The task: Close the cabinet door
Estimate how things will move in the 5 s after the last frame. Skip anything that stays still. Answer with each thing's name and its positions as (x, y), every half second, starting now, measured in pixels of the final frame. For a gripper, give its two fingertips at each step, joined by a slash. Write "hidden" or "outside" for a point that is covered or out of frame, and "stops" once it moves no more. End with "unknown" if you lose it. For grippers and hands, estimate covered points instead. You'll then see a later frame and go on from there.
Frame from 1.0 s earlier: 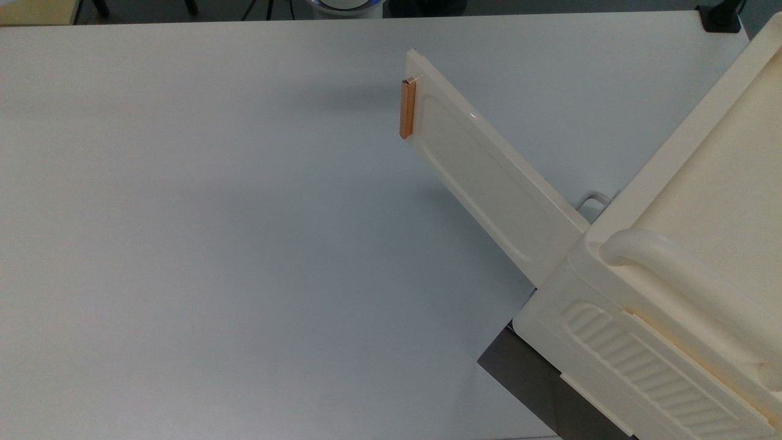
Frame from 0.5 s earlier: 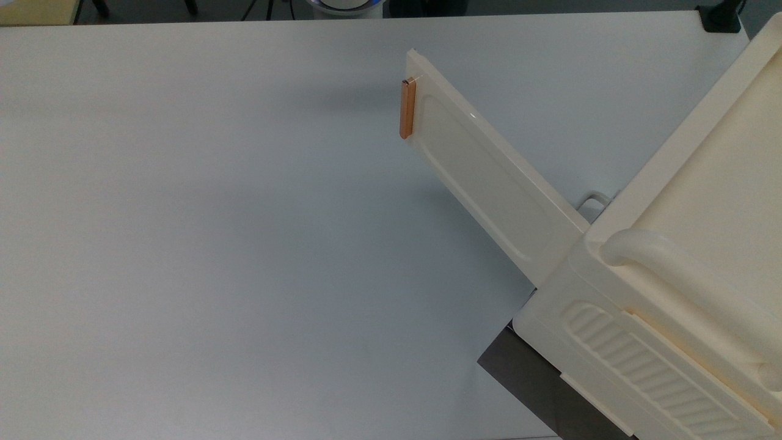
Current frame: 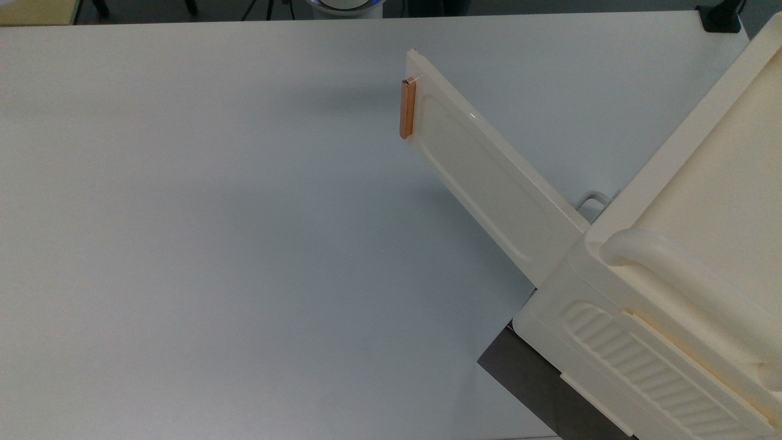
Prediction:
cream cabinet door with copper handle: (487, 175) (487, 175) (487, 175) (487, 175) (487, 175) (487, 175) (487, 175) (487, 175) (487, 175) (493, 173) (516, 164)
gripper: outside/(284, 5) (212, 0)/(285, 4) (212, 1)/(285, 5) (213, 2)/(285, 6) (212, 2)/(284, 6) (217, 9)/(289, 12) (230, 49)/(278, 51) (272, 72)/(273, 72) (310, 117)/(311, 117) (360, 152)/(361, 152) (420, 162)/(421, 162)

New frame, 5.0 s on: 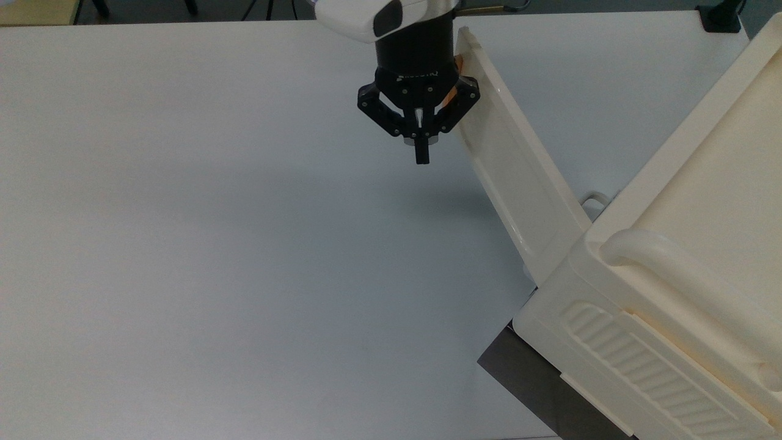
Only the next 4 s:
cream cabinet door with copper handle: (516, 164) (568, 156) (618, 168) (631, 177) (637, 181) stops
gripper: (420, 162)/(421, 162) (511, 148)/(514, 147) (590, 165)/(595, 164) (614, 167)/(620, 165) (636, 174)/(644, 172) (625, 172)/(633, 170) (479, 104)/(487, 102) (325, 16)/(358, 16) (267, 9)/(336, 11)

